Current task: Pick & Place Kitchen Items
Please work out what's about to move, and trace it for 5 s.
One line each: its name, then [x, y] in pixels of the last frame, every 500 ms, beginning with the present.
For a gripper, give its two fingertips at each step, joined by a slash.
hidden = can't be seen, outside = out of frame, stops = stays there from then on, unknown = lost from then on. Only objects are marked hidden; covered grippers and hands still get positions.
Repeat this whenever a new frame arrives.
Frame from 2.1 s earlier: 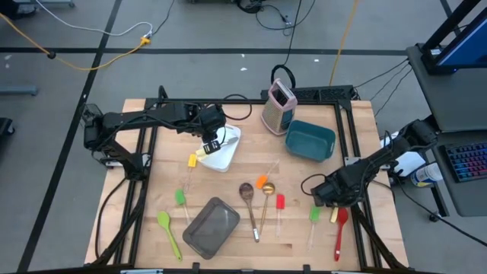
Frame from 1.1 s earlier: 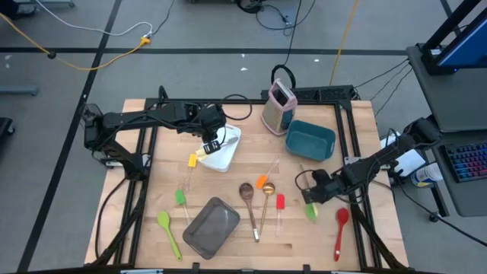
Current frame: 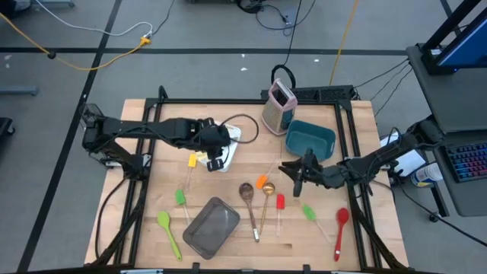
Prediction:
knife with cream handle: [281, 164] [275, 156] [266, 164] [263, 159] [263, 152] [262, 151] [262, 151] [262, 151] [261, 149] [256, 146] [236, 138]
robot's left gripper: [221, 143]/[222, 149] [210, 149]/[211, 155] [210, 153]/[211, 159] [228, 161]/[229, 168] [247, 154]/[249, 160] [255, 154]/[257, 164] [263, 152]/[265, 165] [264, 155]/[265, 160] [263, 157]/[264, 160] [255, 156]/[256, 159] [226, 150]/[228, 153]
robot's right gripper: [279, 166]/[280, 163] [274, 165]/[276, 162] [265, 172]/[265, 169] [260, 166]/[261, 163] [260, 157]/[261, 154] [260, 156]/[261, 153] [260, 156]/[261, 153] [260, 157]/[261, 154] [260, 158]/[260, 155] [260, 160]/[261, 155] [260, 162]/[261, 155]

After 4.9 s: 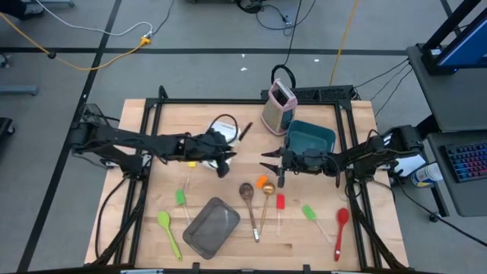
knife with cream handle: [240, 139] [220, 138] [207, 136] [221, 129] [226, 125] [227, 125] [227, 126] [223, 137] [218, 149] stops
robot's left gripper: [234, 149]/[235, 153] [210, 163]/[212, 165] [190, 167]/[193, 169] [195, 166]/[198, 168] [197, 159]/[199, 161] [197, 155]/[200, 159] [197, 156]/[200, 160] [196, 154]/[200, 158] [188, 145]/[191, 150] [187, 157]/[191, 161] [182, 169]/[187, 172]
robot's right gripper: [260, 162]/[261, 155] [260, 163]/[261, 157] [260, 163]/[261, 157] [260, 164]/[262, 158] [261, 164]/[262, 158] [261, 165]/[262, 159] [261, 165]/[262, 159] [260, 159]/[261, 153] [260, 148]/[262, 141] stops

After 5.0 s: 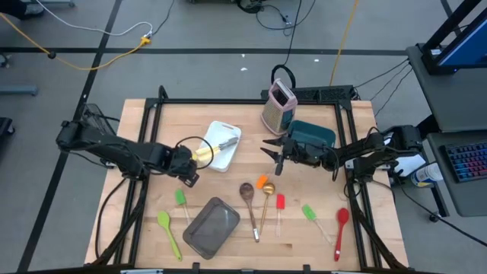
robot's left gripper: [182, 169]/[187, 172] [184, 164]/[189, 167] [184, 167]/[188, 169] [179, 185]/[184, 187] [174, 195]/[180, 196] [172, 197]/[183, 199] [176, 195]/[186, 197] [179, 192]/[186, 193] [182, 190]/[184, 191] [185, 190]/[185, 190] [191, 188]/[191, 188]

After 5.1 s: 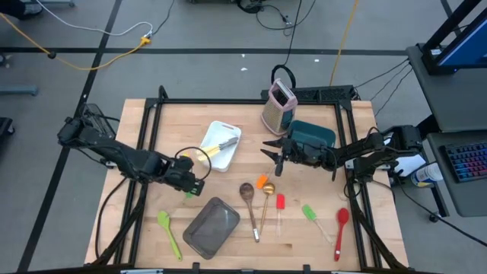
green silicone spatula: [181, 204] [202, 195] [210, 216] [206, 226] [204, 224] [202, 223] stops
robot's left gripper: [195, 186]/[195, 186] [218, 179]/[218, 179] [226, 204]/[226, 204] [224, 209]/[224, 209] [218, 207]/[218, 207] [217, 204]/[217, 204] [214, 208]/[216, 209] [218, 200]/[220, 201] [195, 176]/[197, 177] [195, 171]/[197, 172] [196, 170]/[198, 171]

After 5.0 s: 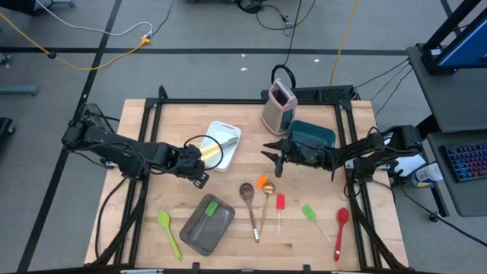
yellow silicone brush: [188, 173] [188, 173] [188, 173] [188, 173] [187, 172] [186, 171] [186, 170] [189, 174] [208, 206] [214, 218] [213, 222]
robot's left gripper: [196, 170]/[198, 171] [181, 163]/[188, 167] [173, 163]/[183, 167] [176, 160]/[186, 163] [178, 160]/[185, 164] [185, 165]/[186, 166] [184, 163]/[185, 164] [199, 167]/[200, 167] [224, 202]/[224, 202] [222, 212]/[222, 213] [220, 218]/[222, 219]

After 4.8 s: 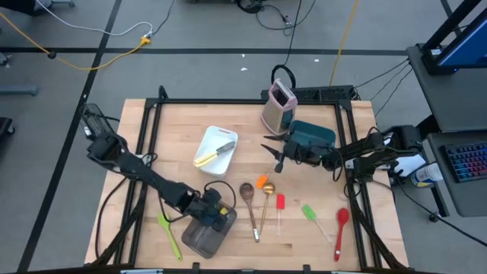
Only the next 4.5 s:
robot's left gripper: [220, 218]/[221, 219] [220, 214]/[224, 217] [227, 205]/[230, 208] [236, 192]/[237, 197] [241, 167]/[243, 173] [253, 173]/[255, 179] [257, 174]/[259, 181] stops
robot's right gripper: [261, 143]/[263, 137] [262, 142]/[264, 135] [260, 147]/[262, 140] [260, 168]/[261, 161] [264, 194]/[263, 183] [265, 194]/[264, 185] [265, 187]/[265, 178] [273, 182]/[273, 173] [272, 173]/[272, 164] [271, 165]/[273, 156]

